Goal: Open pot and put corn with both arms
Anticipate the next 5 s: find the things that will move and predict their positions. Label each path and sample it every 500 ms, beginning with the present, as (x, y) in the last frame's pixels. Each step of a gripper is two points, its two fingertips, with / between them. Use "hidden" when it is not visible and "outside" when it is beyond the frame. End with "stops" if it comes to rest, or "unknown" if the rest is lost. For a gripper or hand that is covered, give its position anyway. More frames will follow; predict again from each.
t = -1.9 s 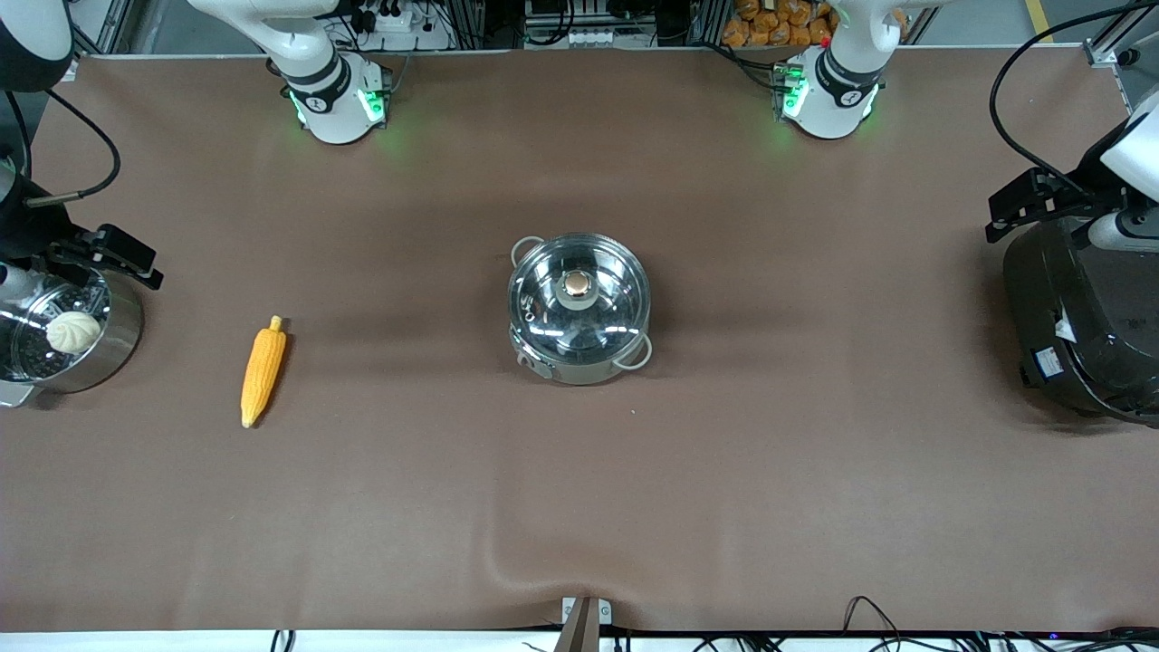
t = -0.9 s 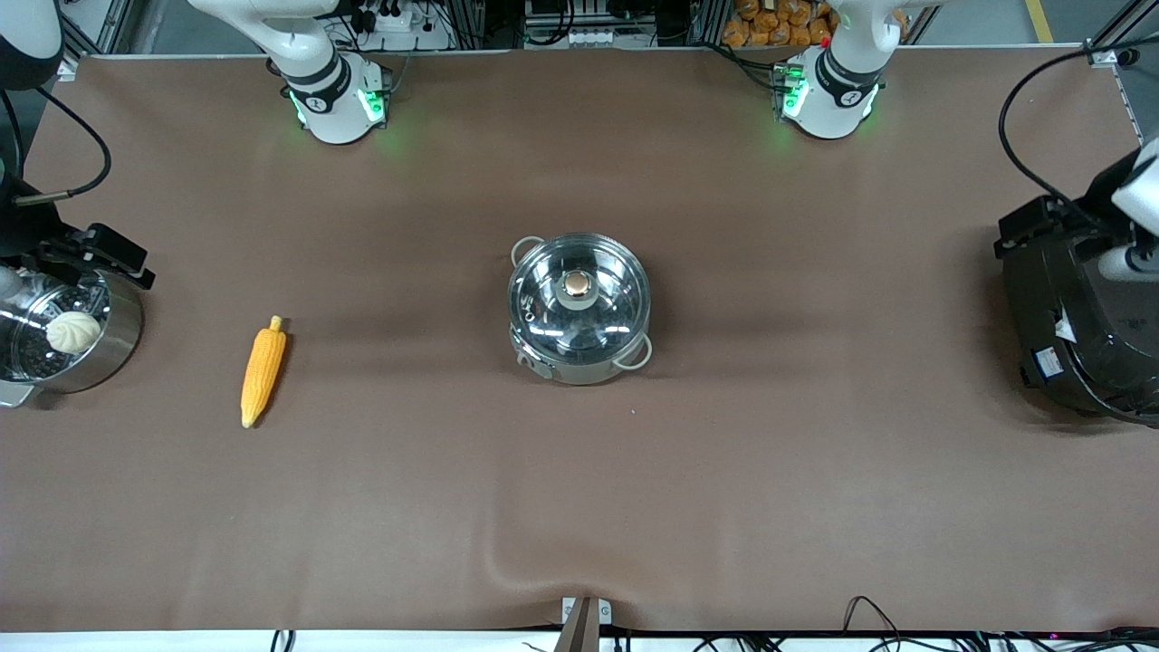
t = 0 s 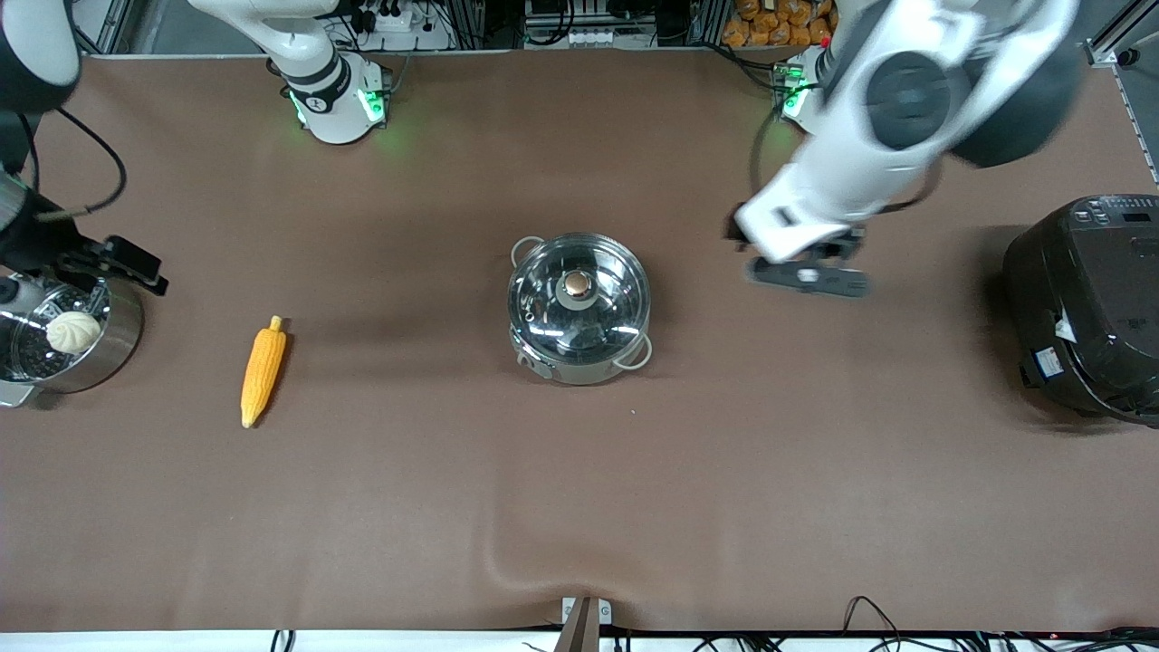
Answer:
yellow corn cob: (263, 371) (263, 371) (263, 371) (263, 371) (263, 371) (264, 371) (264, 375) (259, 365) (323, 337) (432, 312) (535, 294)
glass pot lid with knob: (578, 297) (578, 297) (578, 297) (578, 297) (578, 297) (578, 297) (578, 298) (583, 300) (640, 333) (720, 365) (793, 383)
robot's left gripper: (741, 247)/(807, 258) (614, 286)/(674, 286) (560, 279)/(617, 275) (554, 284)/(608, 280) (550, 289)/(603, 286) (550, 290)/(600, 286) (560, 290)/(588, 287) (559, 289)/(588, 285) (609, 314)/(639, 305) (741, 380)/(766, 362) (801, 392)/(823, 371)
robot's right gripper: (97, 288)/(163, 290) (179, 359)/(234, 361) (202, 363)/(251, 367) (219, 371)/(265, 375) (230, 370)/(276, 374) (246, 373)/(277, 375) (258, 378)/(279, 378) (235, 376)/(255, 376) (298, 344)/(320, 344) (462, 286)/(485, 286) (537, 276)/(557, 275)

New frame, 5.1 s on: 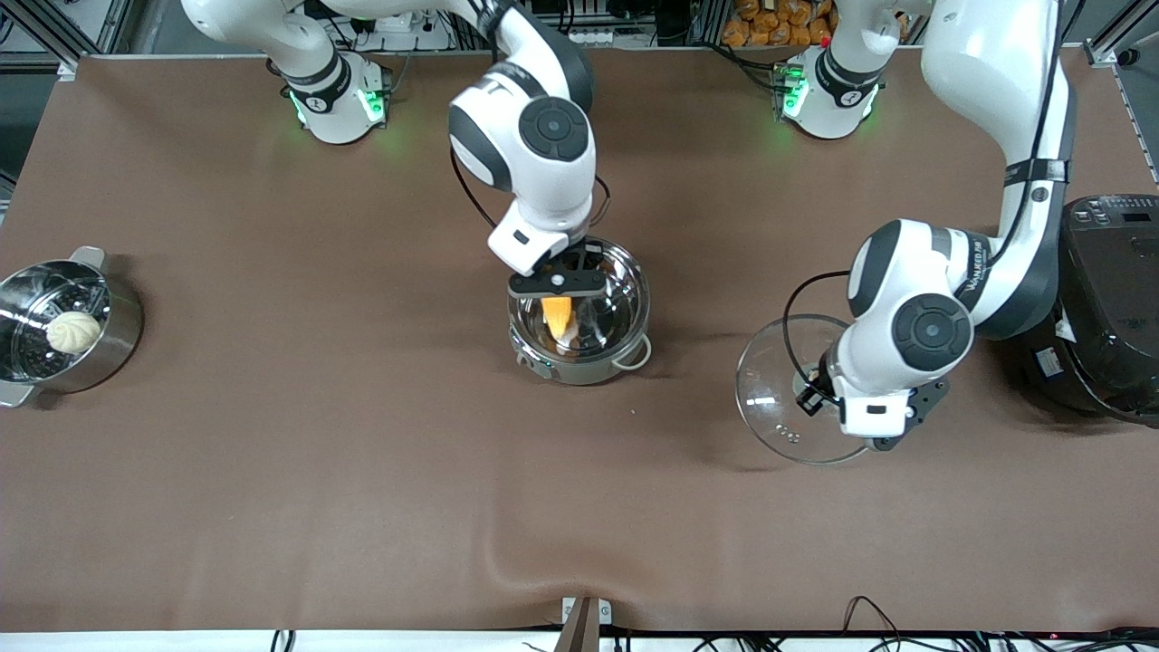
yellow corn cob: (558, 290) (566, 294) (575, 299) stops
robot's left gripper: (808, 395)/(829, 374) (810, 376)/(829, 357) (807, 383)/(824, 364) (795, 385)/(812, 367) (792, 384)/(809, 366) (786, 387)/(810, 361) (794, 397)/(828, 362) (849, 358)/(895, 331) (902, 285)/(961, 265) (962, 219)/(1035, 214) (981, 202)/(1061, 204)
robot's right gripper: (544, 279)/(564, 278) (567, 295)/(586, 294) (562, 292)/(598, 290) (534, 309)/(590, 308) (311, 290)/(374, 305) (102, 279)/(177, 280) (54, 293)/(128, 295) (35, 303)/(107, 309) (49, 306)/(120, 312) (59, 306)/(128, 311) (61, 306)/(130, 311)

